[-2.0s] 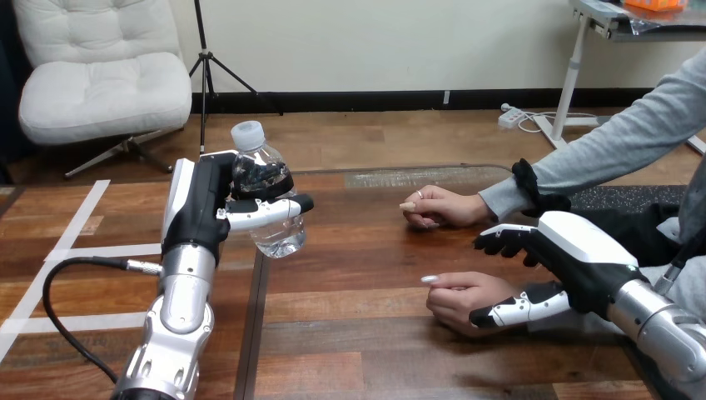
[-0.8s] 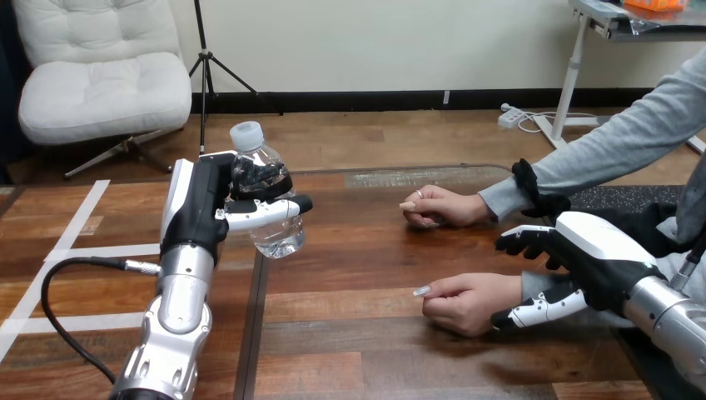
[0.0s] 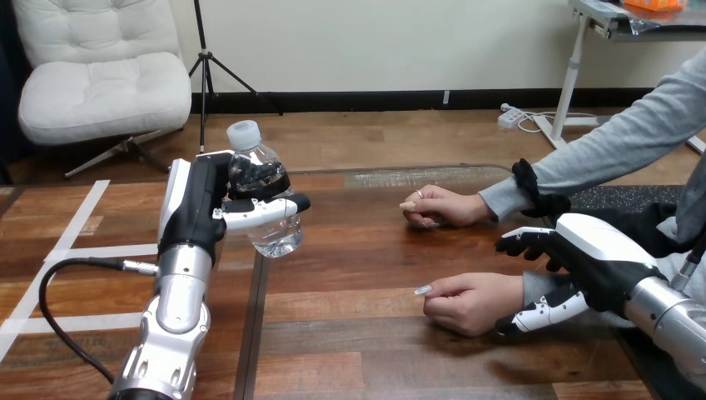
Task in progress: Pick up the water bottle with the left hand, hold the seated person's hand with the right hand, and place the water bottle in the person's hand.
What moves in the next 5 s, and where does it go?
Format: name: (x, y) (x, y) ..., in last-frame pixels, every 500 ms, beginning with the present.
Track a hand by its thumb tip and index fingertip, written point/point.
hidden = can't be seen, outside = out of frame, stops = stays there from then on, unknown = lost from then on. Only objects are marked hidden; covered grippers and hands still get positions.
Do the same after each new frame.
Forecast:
right robot hand: (500, 327)/(498, 246) (510, 332)/(505, 249) (513, 335)/(508, 252) (519, 337)/(512, 255) (523, 339)/(516, 257) (526, 341)/(517, 259) (530, 343)/(517, 263) (531, 343)/(518, 270) (529, 341)/(519, 273) (528, 339)/(521, 274) (525, 335)/(521, 274)

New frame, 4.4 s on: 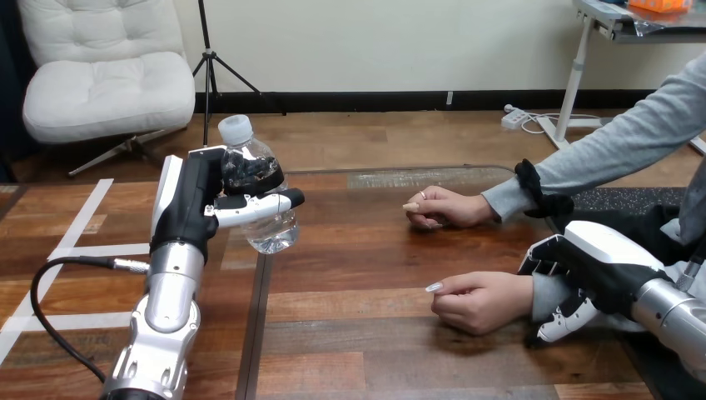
right robot hand: (528, 340)/(521, 274) (526, 337)/(521, 274) (523, 333)/(521, 274) (522, 330)/(521, 274) (522, 327)/(522, 272) (522, 325)/(522, 271) (521, 324)/(521, 270) (520, 319)/(521, 266) (520, 314)/(521, 262) (518, 305)/(520, 252) (517, 300)/(521, 248)
human hand on the right: (427, 288)/(439, 304) (425, 291)/(437, 306) (423, 294)/(436, 307) (422, 292)/(435, 306) (422, 285)/(435, 301) (422, 283)/(435, 298) (424, 282)/(435, 297) (423, 276)/(434, 292) (422, 271)/(434, 286) (421, 257)/(434, 273) (420, 250)/(434, 266)

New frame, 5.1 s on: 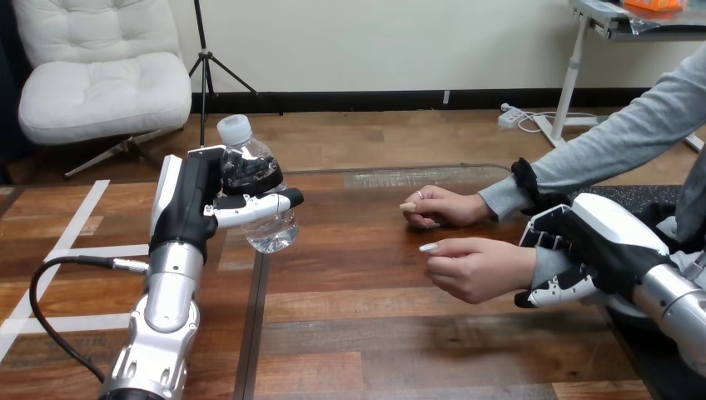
right robot hand: (517, 299)/(522, 248) (517, 299)/(524, 246) (516, 298)/(526, 244) (516, 297)/(528, 241) stops
human hand on the right: (420, 249)/(434, 265) (423, 247)/(435, 264) (425, 246)/(437, 262) (427, 236)/(438, 253) (428, 223)/(439, 242) (429, 223)/(439, 241) (428, 224)/(438, 242) (430, 233)/(440, 250) stops

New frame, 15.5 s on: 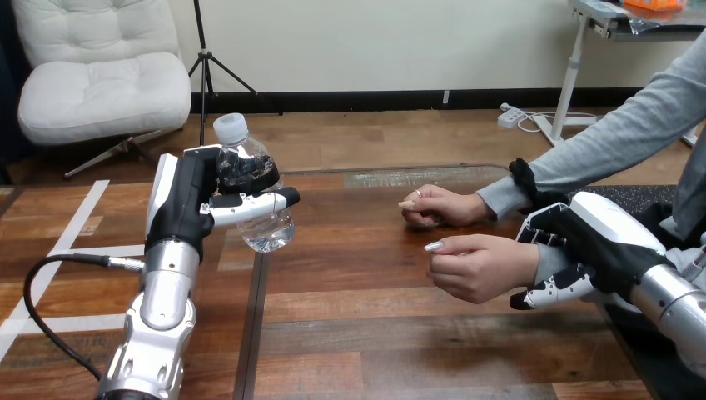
clear plastic water bottle: (253, 186) (253, 186) (252, 189) (253, 190) (254, 191) (255, 192) (256, 192) (258, 186) (261, 180) (265, 176) (268, 176)
left robot hand: (296, 196)/(272, 173) (296, 196)/(272, 173) (293, 199)/(271, 177) (295, 200)/(272, 178) (296, 201)/(274, 179) (297, 202)/(275, 179) (298, 203)/(276, 180) (300, 198)/(278, 174) (302, 192)/(280, 168) (306, 188)/(283, 164) (309, 187)/(287, 164)
right robot hand: (513, 301)/(517, 243) (513, 301)/(517, 243) (515, 301)/(520, 243) (513, 296)/(517, 240) (511, 294)/(516, 237) (509, 292)/(514, 234) (506, 291)/(512, 231) (506, 288)/(511, 229) (505, 285)/(509, 227) (503, 284)/(507, 225) (500, 284)/(504, 224)
human hand on the right: (426, 248)/(436, 263) (426, 248)/(436, 263) (427, 246)/(437, 262) (428, 243)/(438, 260) (427, 240)/(437, 257) (425, 237)/(436, 254) (424, 234)/(435, 251) (422, 231)/(433, 248) (420, 228)/(432, 245) stops

